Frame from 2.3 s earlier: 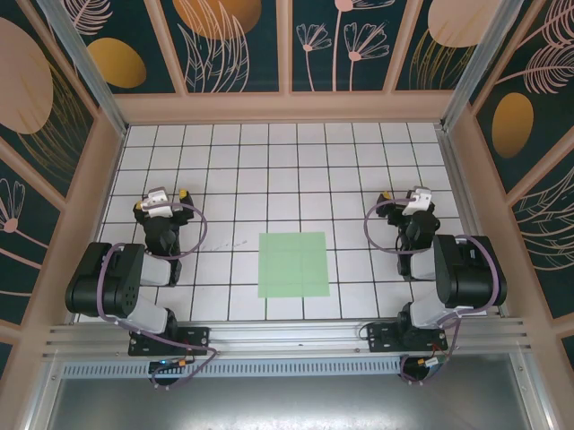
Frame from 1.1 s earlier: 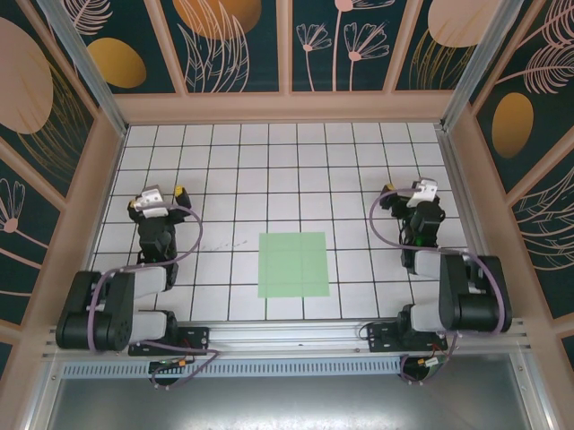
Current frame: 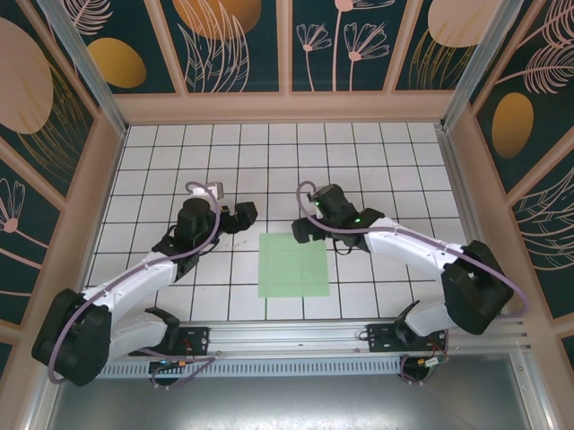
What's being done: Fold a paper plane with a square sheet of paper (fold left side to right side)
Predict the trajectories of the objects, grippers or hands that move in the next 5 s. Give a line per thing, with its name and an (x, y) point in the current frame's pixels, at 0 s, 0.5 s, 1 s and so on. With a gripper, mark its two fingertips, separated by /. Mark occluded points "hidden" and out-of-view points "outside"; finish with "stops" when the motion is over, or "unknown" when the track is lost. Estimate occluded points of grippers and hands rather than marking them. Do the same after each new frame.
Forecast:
green paper sheet: (293, 264) (294, 252) (294, 239) (295, 227) stops
robot's left gripper: (228, 208)/(253, 205) (228, 210)/(253, 206) (223, 211)/(249, 206) (230, 214)/(253, 209) (257, 228)/(268, 225) (266, 237)/(277, 234) stops
robot's right gripper: (300, 228)/(328, 219) (286, 259)/(306, 248) (287, 251)/(307, 242) (290, 221)/(309, 216) (303, 203)/(327, 199) (303, 209)/(327, 205) (298, 216)/(320, 211) (292, 220)/(314, 215) (299, 216)/(320, 214) (304, 206)/(328, 202) (304, 210)/(331, 205)

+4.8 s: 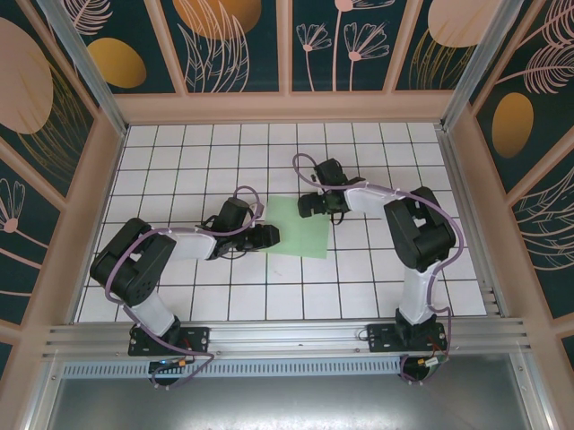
green paper sheet: (295, 227) (295, 225) (293, 227) (299, 218) (307, 197) (301, 194) (300, 194) (303, 189) (301, 216) stops
robot's left gripper: (269, 240)/(279, 237) (269, 240)/(279, 237) (269, 239)/(279, 237) (248, 206)/(263, 203) (250, 186)/(263, 197) (266, 180)/(271, 199) (275, 193)/(275, 195) (276, 190)/(277, 191) (280, 214)/(281, 214) (277, 211)/(278, 211) (276, 212)/(277, 212)
robot's right gripper: (305, 209)/(332, 204) (300, 212)/(326, 206) (298, 217)/(313, 213) (300, 212)/(306, 211) (305, 189)/(309, 184) (305, 192)/(307, 185) (305, 192)/(307, 185) (319, 179)/(339, 166) (339, 189)/(360, 187) (329, 213)/(331, 213) (320, 211)/(322, 211)

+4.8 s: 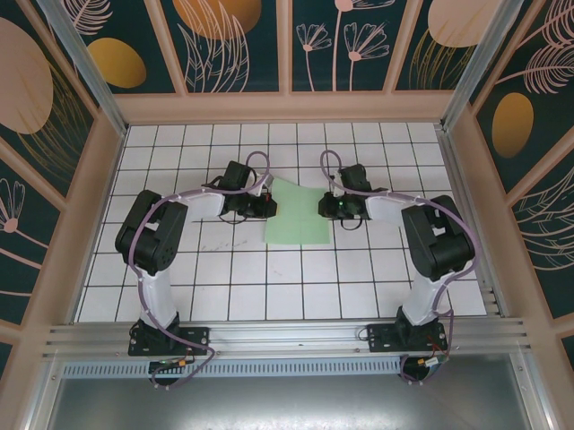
green paper sheet: (298, 213) (299, 213) (305, 213) (310, 211) stops
robot's left gripper: (276, 211)/(277, 211) (276, 212)/(281, 211) (289, 206)/(297, 204) (298, 204)/(307, 202) (299, 205)/(305, 204) (300, 206)/(305, 205) (295, 205)/(304, 204) (288, 206)/(300, 204) (294, 208)/(306, 206) stops
robot's right gripper: (320, 209)/(322, 210) (321, 213)/(323, 213) (321, 213)/(323, 213) (320, 213)/(322, 213) (323, 188)/(331, 191) (311, 198)/(319, 201) (317, 200)/(317, 201) (325, 205)/(325, 205) (325, 206)/(325, 206) (325, 207)/(329, 209) (346, 199)/(362, 205)

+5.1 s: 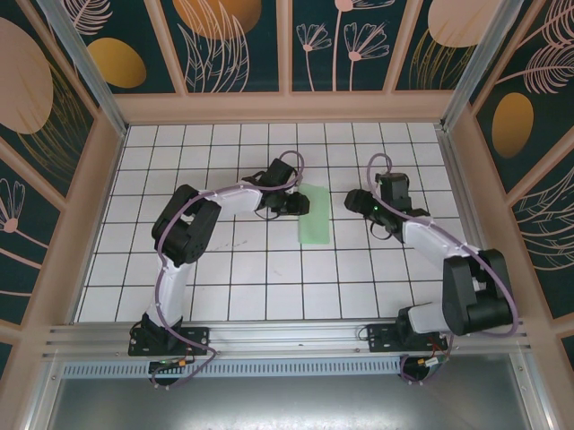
robot's right gripper: (349, 199)/(367, 206) (353, 197)/(371, 206) (353, 198)/(371, 207) (351, 199)/(369, 208) (351, 199)/(369, 208) (351, 199)/(369, 208) (349, 201)/(366, 209) (334, 209)/(334, 209) (326, 211)/(327, 211) stops

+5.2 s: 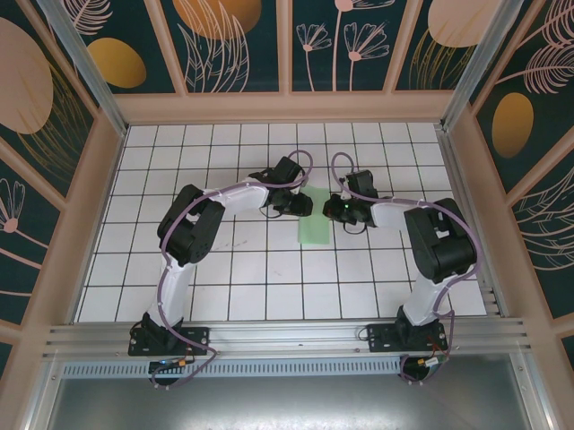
robot's left gripper: (297, 210)/(307, 211) (297, 210)/(307, 211) (290, 191)/(301, 192) (309, 208)/(315, 208) (302, 214)/(309, 214) (296, 215)/(302, 216) (306, 206)/(311, 206) (308, 216)/(313, 216) (308, 217)/(312, 217) (308, 217)/(312, 217) (305, 224)/(309, 225)
robot's right gripper: (325, 210)/(325, 210) (325, 215)/(325, 215) (324, 215)/(325, 215) (324, 215)/(325, 215) (325, 215)/(325, 215) (325, 215)/(325, 215) (325, 215)/(325, 215) (324, 215)/(325, 215) (325, 211)/(326, 211) (315, 203)/(315, 204) (314, 205)/(314, 205)

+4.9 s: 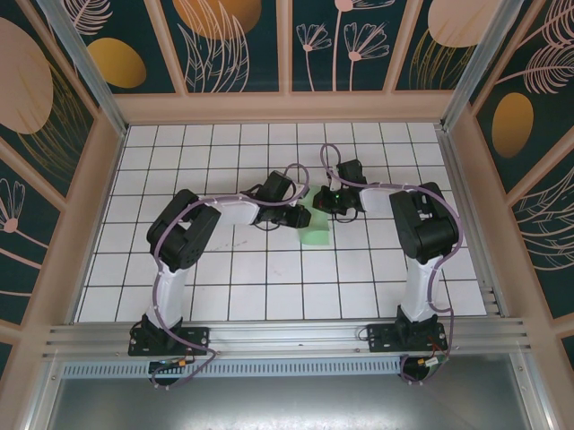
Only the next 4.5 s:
robot's left gripper: (305, 221)/(309, 222) (300, 239)/(304, 240) (307, 222)/(311, 223) (309, 234)/(312, 235) (306, 246)/(309, 248) (299, 243)/(302, 244) (306, 212)/(309, 212) (303, 217)/(306, 217) stops
robot's right gripper: (314, 205)/(315, 205) (314, 206)/(314, 206) (314, 206)/(314, 206) (314, 206)/(314, 206) (314, 206)/(314, 206) (314, 206)/(314, 206) (314, 206)/(314, 206) (314, 204)/(315, 205) (318, 208)/(319, 208) (320, 233)/(320, 233)

